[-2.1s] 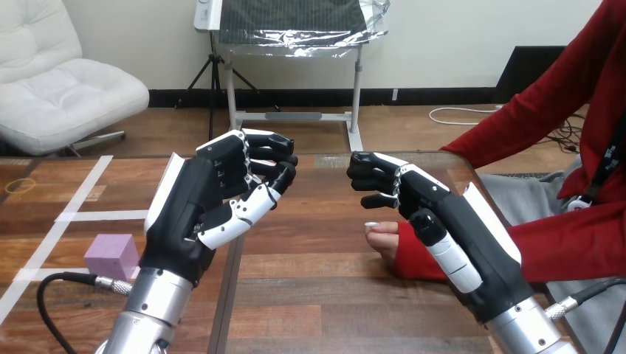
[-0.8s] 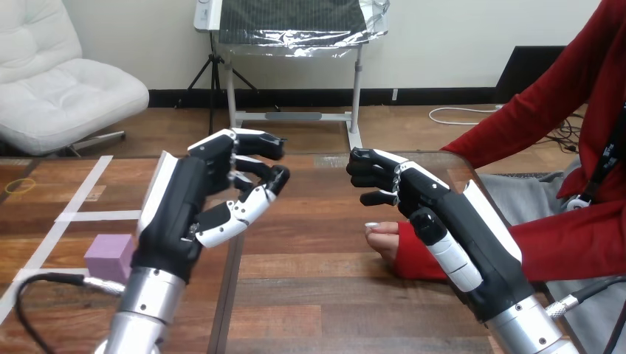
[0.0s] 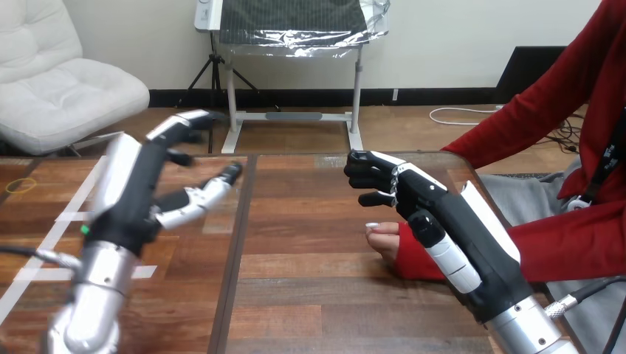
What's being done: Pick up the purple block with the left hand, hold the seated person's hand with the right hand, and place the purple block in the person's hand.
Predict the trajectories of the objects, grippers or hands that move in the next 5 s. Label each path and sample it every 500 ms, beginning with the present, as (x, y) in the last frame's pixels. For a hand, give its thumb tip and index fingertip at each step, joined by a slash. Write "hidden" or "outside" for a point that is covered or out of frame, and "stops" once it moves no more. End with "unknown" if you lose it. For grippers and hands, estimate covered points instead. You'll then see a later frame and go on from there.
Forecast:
left robot hand: (239, 166)/(227, 118) (205, 162)/(183, 106) (187, 175)/(161, 111) (173, 192)/(147, 129) (159, 210)/(133, 148) (151, 229)/(126, 168) (155, 241)/(129, 185) (159, 243)/(132, 191) (162, 244)/(134, 194) (162, 255)/(133, 207) (162, 265)/(135, 220)

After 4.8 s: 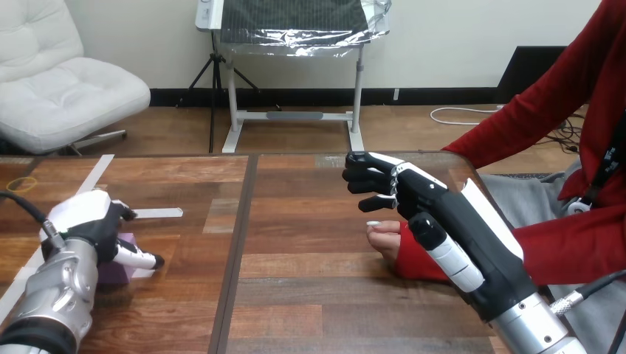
left robot hand: (162, 262)/(135, 216) (162, 269)/(136, 225) (164, 269)/(140, 227) (158, 270)/(141, 229) (154, 271)/(141, 231) (153, 273)/(140, 235) (153, 274)/(138, 239) (152, 275)/(138, 239) (152, 275)/(137, 237) (153, 275)/(139, 233) (158, 274)/(144, 229)

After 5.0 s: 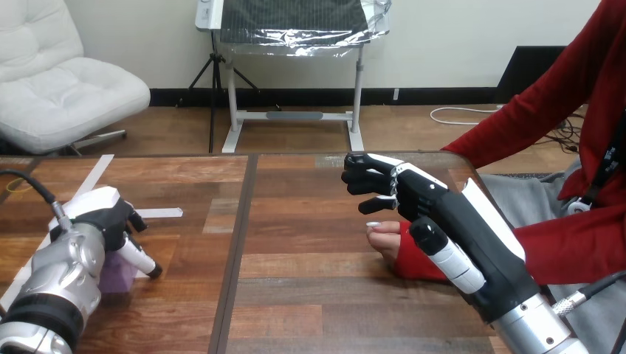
left robot hand: (158, 274)/(144, 229) (158, 275)/(141, 230) (152, 272)/(136, 229) (153, 267)/(138, 228) (152, 265)/(135, 226) (148, 262)/(131, 224) (147, 257)/(132, 218) (145, 262)/(130, 220) (143, 275)/(127, 230) (144, 280)/(127, 235) (147, 282)/(126, 237)

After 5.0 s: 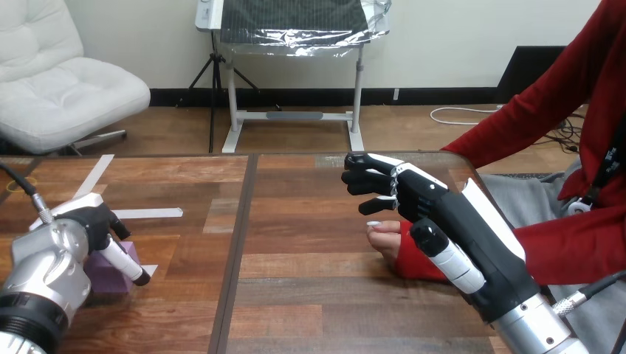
purple block: (112, 267) (112, 267) (112, 268) (112, 268) (112, 270) (107, 281) (97, 292) stops
left robot hand: (147, 282)/(126, 237) (149, 284)/(130, 239) (146, 289)/(133, 244) (146, 288)/(134, 247) (146, 287)/(134, 249) (147, 282)/(131, 250) (141, 282)/(127, 251) (140, 280)/(127, 252) (147, 273)/(133, 247) (149, 268)/(134, 243) (145, 266)/(132, 240)

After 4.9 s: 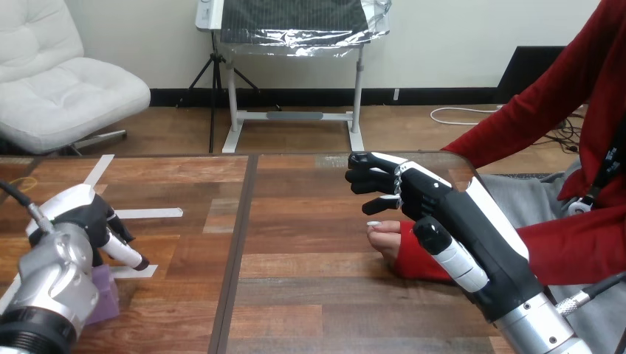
left robot hand: (145, 266)/(131, 241) (147, 268)/(134, 237) (147, 264)/(135, 215) (143, 269)/(135, 210) (140, 277)/(135, 214) (138, 288)/(134, 223) (135, 298)/(134, 233) (127, 307)/(127, 247) (112, 320)/(113, 259) (101, 327)/(100, 266) (95, 332)/(92, 270)

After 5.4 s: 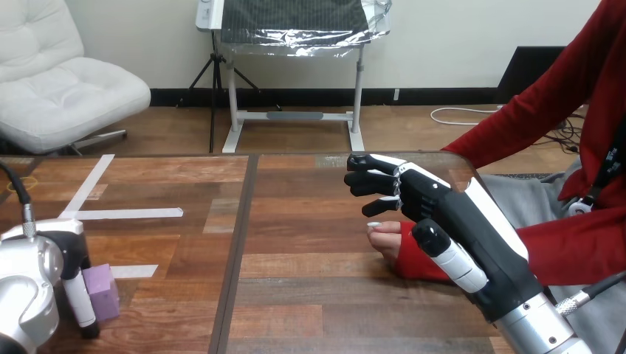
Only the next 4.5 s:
purple block: (94, 295) (94, 295) (94, 294) (95, 291) (96, 289) (96, 285) (96, 280) (97, 278) (100, 278) (106, 271)
left robot hand: (91, 335)/(86, 273) (89, 335)/(84, 273) (93, 331)/(86, 270) (101, 323)/(93, 267) (104, 315)/(95, 263) (106, 308)/(97, 259) (108, 301)/(98, 254) (110, 298)/(100, 252) (114, 298)/(103, 251) (120, 293)/(109, 245)
right robot hand: (418, 225)/(347, 162) (418, 225)/(347, 162) (419, 225)/(349, 162) (421, 224)/(351, 160) (421, 224)/(351, 160) (422, 223)/(352, 160) (422, 223)/(352, 160) (423, 223)/(352, 159) (425, 221)/(354, 159) (431, 214)/(371, 150)

